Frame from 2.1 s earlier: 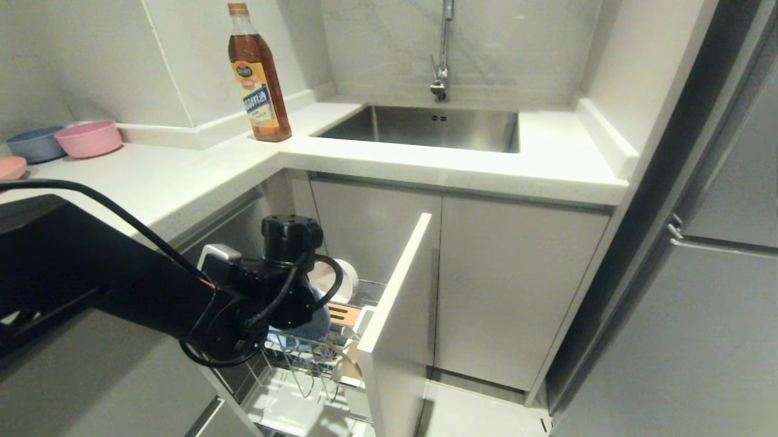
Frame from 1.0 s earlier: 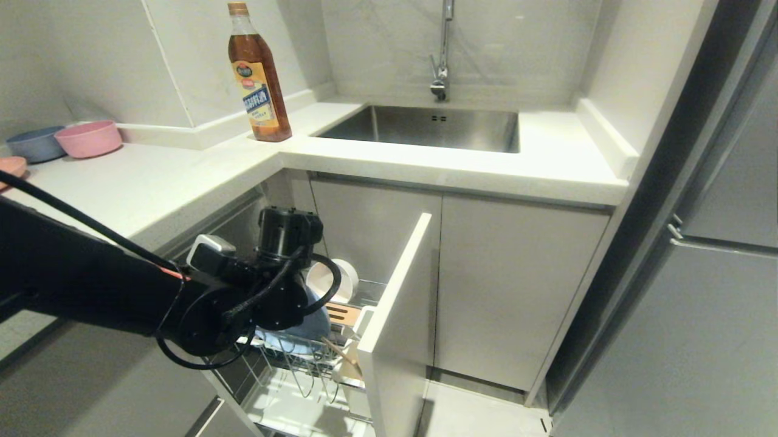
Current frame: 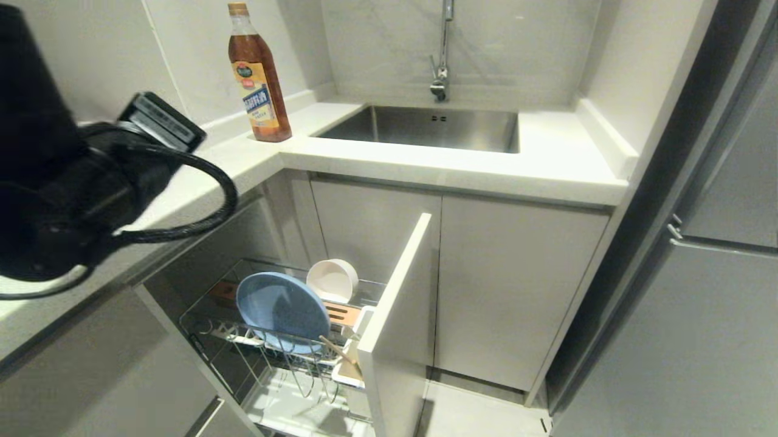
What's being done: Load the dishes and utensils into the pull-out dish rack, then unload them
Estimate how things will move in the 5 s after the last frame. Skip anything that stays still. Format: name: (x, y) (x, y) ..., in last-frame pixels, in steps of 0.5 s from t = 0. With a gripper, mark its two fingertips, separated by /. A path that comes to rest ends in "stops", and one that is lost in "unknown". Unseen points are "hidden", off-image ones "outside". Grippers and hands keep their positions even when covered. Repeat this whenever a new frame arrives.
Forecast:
robot's left gripper: (174, 144)/(175, 143) outside outside outside outside outside outside outside (204, 154)/(205, 153) (265, 220)/(275, 212) (270, 265)/(304, 234)

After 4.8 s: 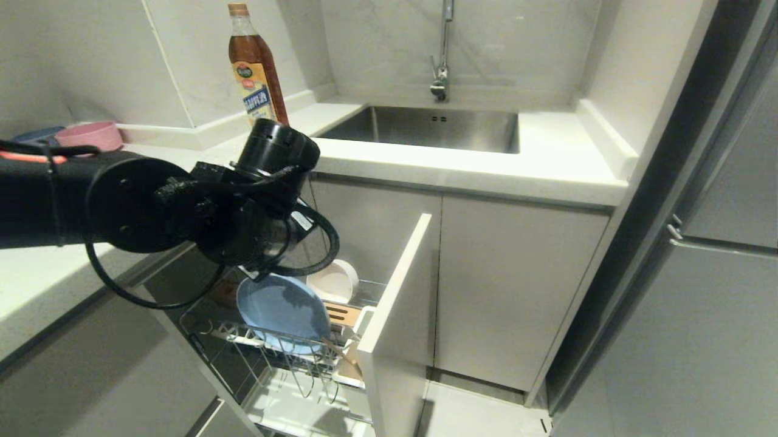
blue plate: (283, 312) (283, 312) (283, 312) (283, 312) (283, 312) (281, 308) (280, 294) (247, 240) (174, 145) (95, 61) (2, 92)
robot's left gripper: (273, 253)/(301, 229) (269, 278)/(306, 242) (272, 294)/(312, 257) (273, 302)/(313, 263) (280, 298)/(308, 271) (291, 284)/(295, 281) (291, 267)/(295, 264) (309, 244)/(312, 240) (282, 141)/(288, 136) outside outside

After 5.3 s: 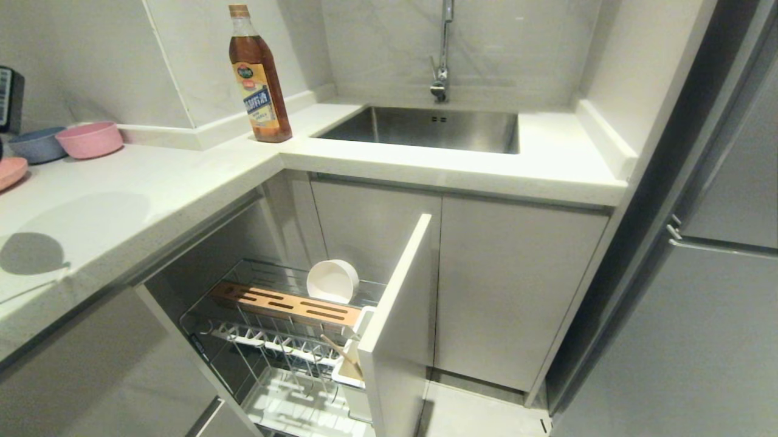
blue plate: hidden (2, 126) (8, 189) (17, 212) (26, 220) (32, 225) (32, 225) (32, 225) (32, 225) (32, 225) hidden
robot's left gripper: outside/(2, 120) outside (29, 200)/(37, 202) (48, 211)/(56, 213) (38, 207)/(79, 219) (27, 182)/(96, 195) (80, 143)/(82, 142) (236, 200)/(238, 199) (298, 242)/(299, 241) (309, 263)/(313, 260) (307, 275)/(332, 255)

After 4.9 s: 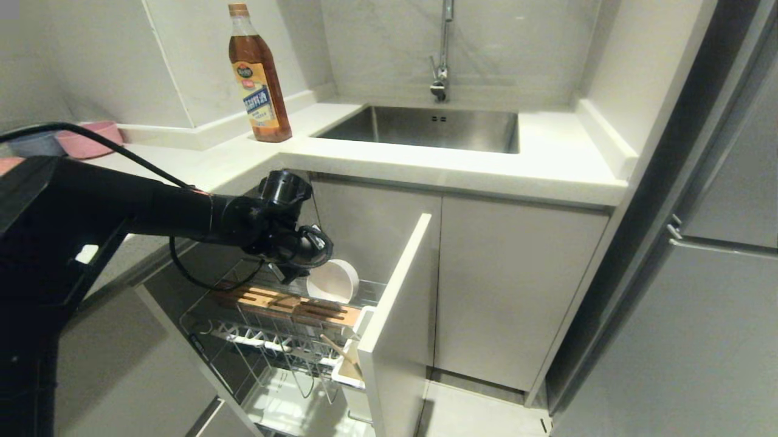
white bowl: (332, 280) (332, 280) (332, 280) (332, 280) (318, 278) (306, 261) (223, 207) (122, 144) hidden hidden hidden
robot's left gripper: (306, 274)/(328, 257) (312, 280)/(344, 256) (318, 285)/(354, 260) (325, 281)/(348, 265) (336, 270)/(337, 269) (330, 250)/(331, 249) (325, 218)/(326, 217) (194, 126)/(196, 126) outside outside outside

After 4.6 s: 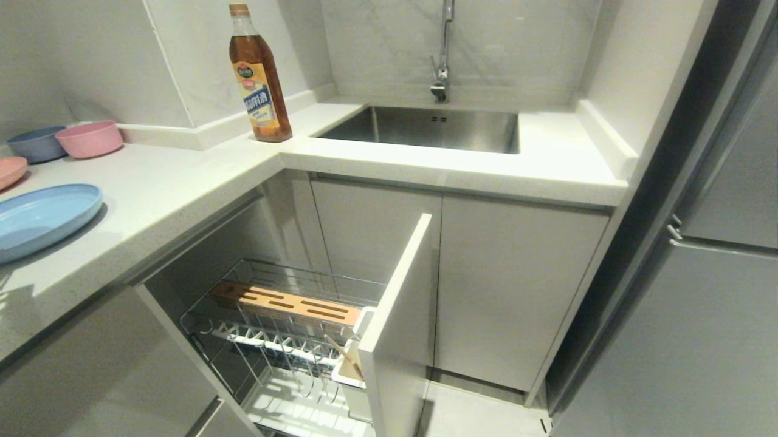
robot's left gripper: outside (2, 212)/(3, 212) (8, 219)/(10, 219) outside/(20, 218) outside/(35, 197) outside (62, 61)/(63, 61) (252, 205)/(253, 205) (301, 245)/(302, 245) (334, 290)/(335, 290) (331, 311)/(356, 311)

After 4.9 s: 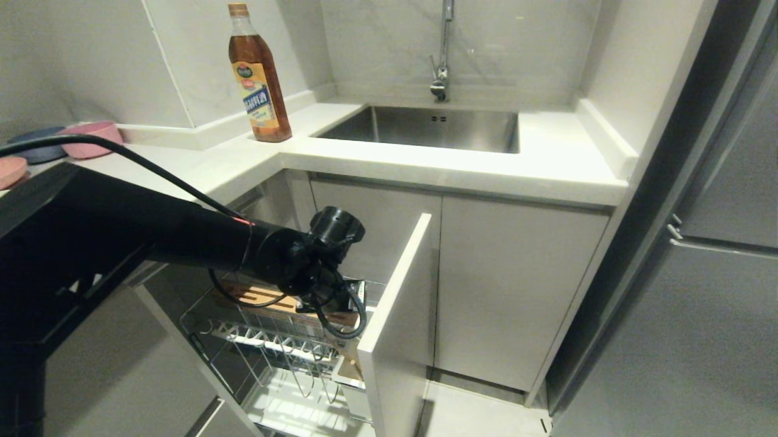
metal fork: (351, 342) hidden hidden hidden hidden hidden hidden hidden hidden (312, 250) (237, 190)
robot's left gripper: (332, 309)/(354, 309) (329, 320)/(370, 320) (329, 329)/(376, 331) (326, 333)/(376, 335) (328, 334)/(373, 336) (352, 334)/(354, 334) (351, 331)/(353, 332) (346, 311)/(348, 312) (337, 292)/(339, 292) (324, 266)/(326, 266) (222, 163)/(225, 163)

